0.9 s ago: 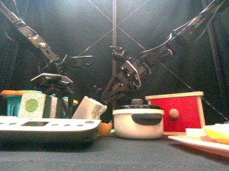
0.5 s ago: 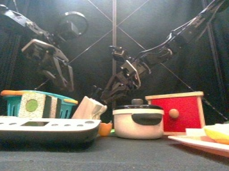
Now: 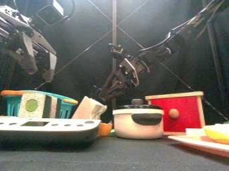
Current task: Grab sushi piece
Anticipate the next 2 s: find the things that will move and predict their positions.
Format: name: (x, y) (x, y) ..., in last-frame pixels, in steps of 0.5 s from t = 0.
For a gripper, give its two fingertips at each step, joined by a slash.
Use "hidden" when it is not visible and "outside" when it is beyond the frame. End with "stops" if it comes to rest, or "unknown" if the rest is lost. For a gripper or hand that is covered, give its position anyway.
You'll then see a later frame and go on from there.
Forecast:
left gripper: (32, 74)/(48, 82) (0, 79)/(20, 90) (0, 92)/(11, 102) (0, 95)/(10, 105) (0, 96)/(10, 106)
right gripper: (102, 101)/(99, 97) (83, 89)/(79, 82) (68, 94)/(64, 87) (56, 101)/(53, 95) (53, 105)/(50, 100)

